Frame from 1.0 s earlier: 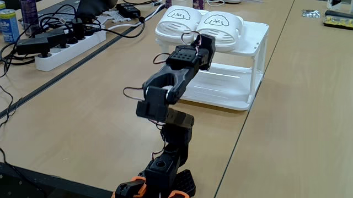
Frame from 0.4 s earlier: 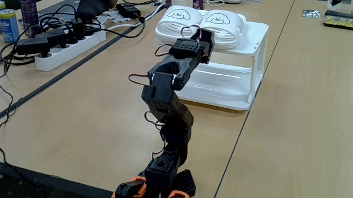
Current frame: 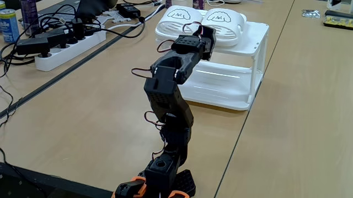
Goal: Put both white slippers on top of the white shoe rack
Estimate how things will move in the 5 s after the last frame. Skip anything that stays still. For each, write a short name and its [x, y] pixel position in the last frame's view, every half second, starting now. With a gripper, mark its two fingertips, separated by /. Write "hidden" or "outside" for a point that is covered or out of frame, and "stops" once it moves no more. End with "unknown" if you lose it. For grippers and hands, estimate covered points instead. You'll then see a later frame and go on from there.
gripper: [212, 38]/[212, 39] [212, 38]/[212, 39] [165, 34]/[165, 35] [148, 46]/[148, 47] [160, 38]/[160, 39] [161, 36]/[161, 37] [190, 50]/[189, 51] [202, 15]/[202, 15] [177, 10]/[177, 9] [161, 35]/[161, 34] [161, 35]/[161, 34]

